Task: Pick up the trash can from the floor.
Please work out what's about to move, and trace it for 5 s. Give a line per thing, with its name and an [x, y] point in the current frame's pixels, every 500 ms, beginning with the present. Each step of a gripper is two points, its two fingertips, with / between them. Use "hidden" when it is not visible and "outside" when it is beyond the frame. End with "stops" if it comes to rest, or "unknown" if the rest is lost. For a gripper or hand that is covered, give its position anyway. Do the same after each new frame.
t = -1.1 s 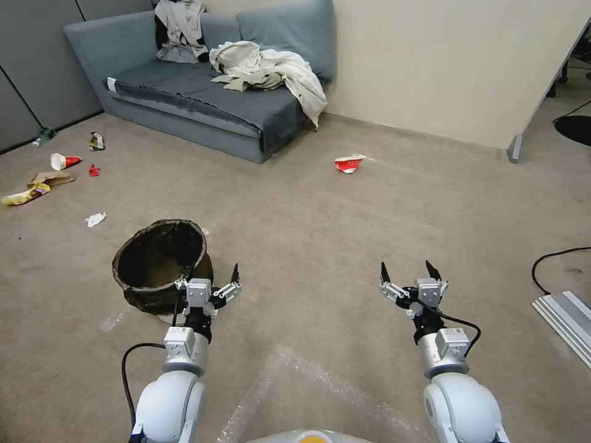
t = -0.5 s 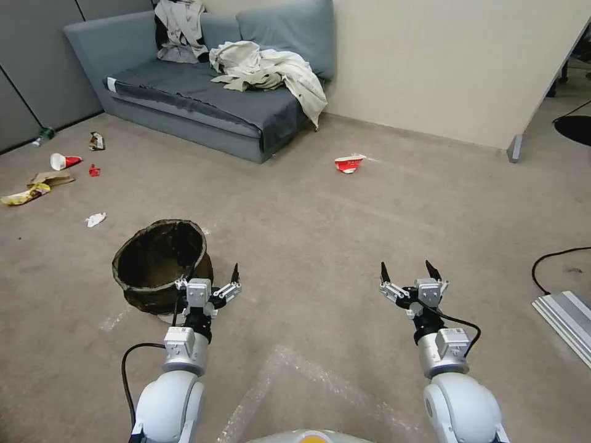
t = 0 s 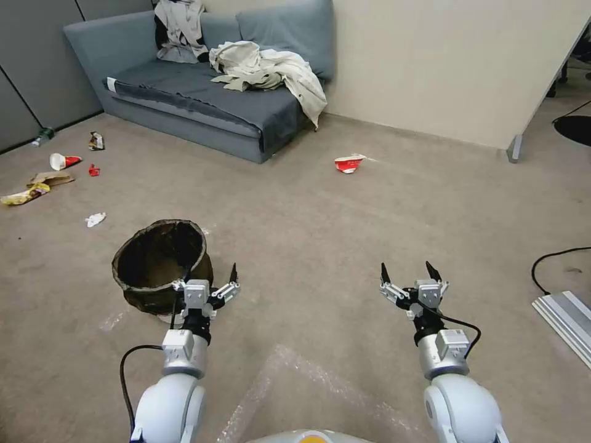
trash can with black liner: [164, 269] [164, 269] [174, 266] [198, 259] [222, 252] [234, 250] [227, 280] [223, 299] stops
robot's left gripper: [186, 259]/[232, 258] [176, 266]/[224, 265] [178, 272]/[225, 270] [179, 272]/[226, 271] [178, 274]/[226, 273] [175, 274]/[223, 271] [171, 277]/[219, 273] [151, 280]/[199, 271] [151, 280]/[199, 271] [158, 268]/[203, 261] [144, 287]/[190, 274]
robot's right gripper: [431, 262]/[386, 263] [450, 272]/[399, 270] [455, 269]/[404, 266] [453, 268]/[403, 266] stops

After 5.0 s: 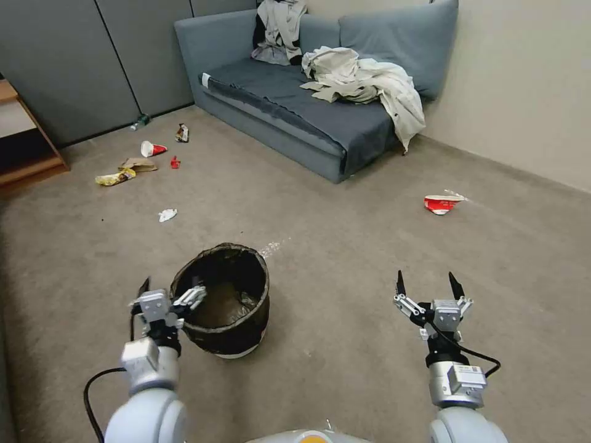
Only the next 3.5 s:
trash can with black liner: [223, 299] [223, 299] [223, 299] [223, 299] [223, 299] [225, 293] [230, 277] [253, 275]
robot's left gripper: [144, 287]/[190, 274] [148, 305]/[188, 289] [161, 299]/[200, 286] [169, 302]/[198, 293] [179, 300]/[188, 296] [178, 288]/[180, 287] [185, 266]/[187, 265] [209, 258]/[211, 258]

